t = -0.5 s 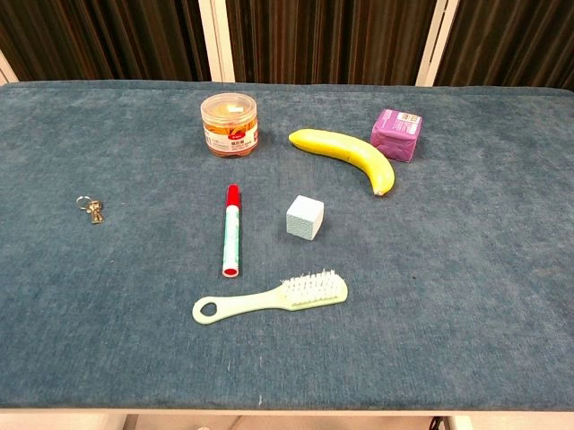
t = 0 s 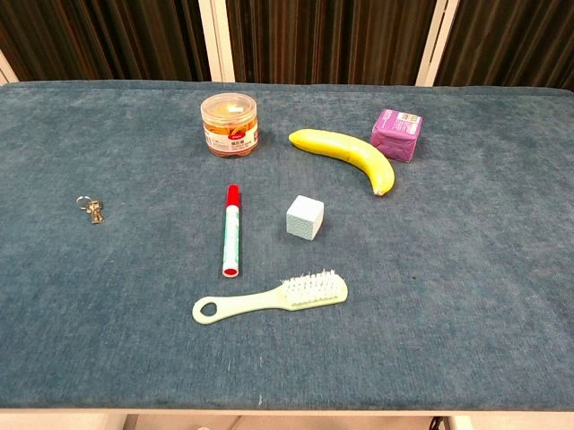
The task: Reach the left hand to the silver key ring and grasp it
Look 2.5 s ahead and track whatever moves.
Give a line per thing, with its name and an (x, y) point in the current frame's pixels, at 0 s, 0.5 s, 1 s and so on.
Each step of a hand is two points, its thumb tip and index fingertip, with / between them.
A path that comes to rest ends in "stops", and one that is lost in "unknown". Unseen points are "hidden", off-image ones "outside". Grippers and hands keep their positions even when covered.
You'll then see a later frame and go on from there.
left robot hand: outside outside (75, 197)/(91, 171) (81, 198)/(87, 185) (83, 203)/(85, 195) (84, 207)/(87, 200)

